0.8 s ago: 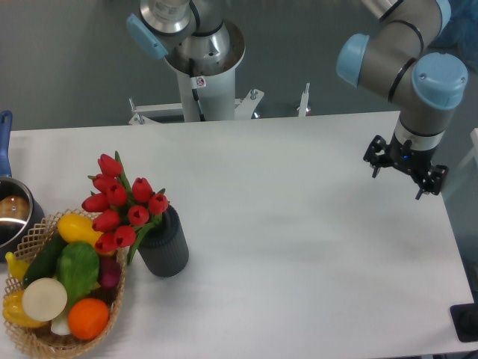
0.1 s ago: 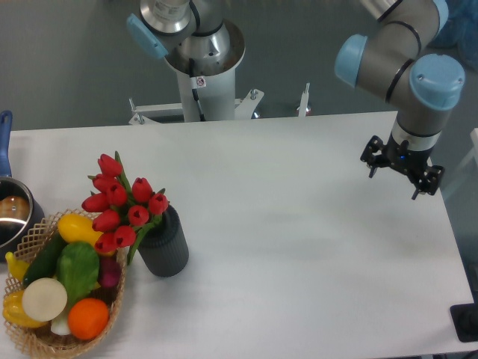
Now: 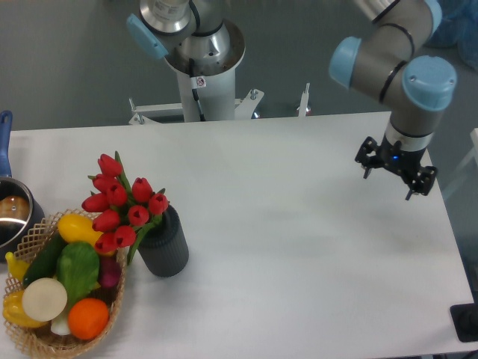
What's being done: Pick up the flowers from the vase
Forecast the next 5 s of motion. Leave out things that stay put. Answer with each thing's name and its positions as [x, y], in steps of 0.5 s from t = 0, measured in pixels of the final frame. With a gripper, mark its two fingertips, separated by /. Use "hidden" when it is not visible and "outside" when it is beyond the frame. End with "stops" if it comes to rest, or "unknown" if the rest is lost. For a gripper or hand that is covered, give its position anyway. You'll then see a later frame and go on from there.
red tulip bouquet: [125, 209] [125, 209] [125, 209] [125, 209] [125, 209] [125, 209] [125, 209] [125, 209] [125, 210] [124, 210] [113, 207]
gripper: [406, 194]/[368, 175] [370, 197]/[334, 178] [326, 192]/[292, 173] [313, 191]/[275, 177] [290, 198]/[252, 182] [256, 211]/[217, 190] [225, 216]/[186, 187] [201, 222]/[166, 188] [184, 225]/[154, 191] [159, 226]/[132, 189] [142, 219]/[132, 204]

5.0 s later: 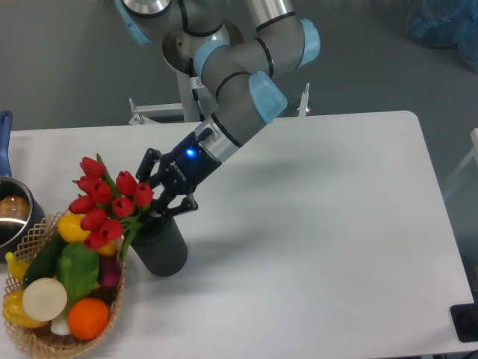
red tulip bouquet: [113, 207] [119, 205] [125, 202] [130, 198] [136, 189] [140, 182] [144, 175] [177, 178] [231, 203] [287, 234] [303, 239]
gripper: [142, 219]/[132, 204] [146, 219]/[137, 206] [150, 218]/[141, 205] [157, 211]/[145, 197] [161, 205]/[149, 189] [167, 196]/[153, 180] [177, 182]/[163, 165] [199, 180]/[185, 164] [271, 203]/[269, 202] [319, 212]/[318, 212] [329, 218]/[327, 218]

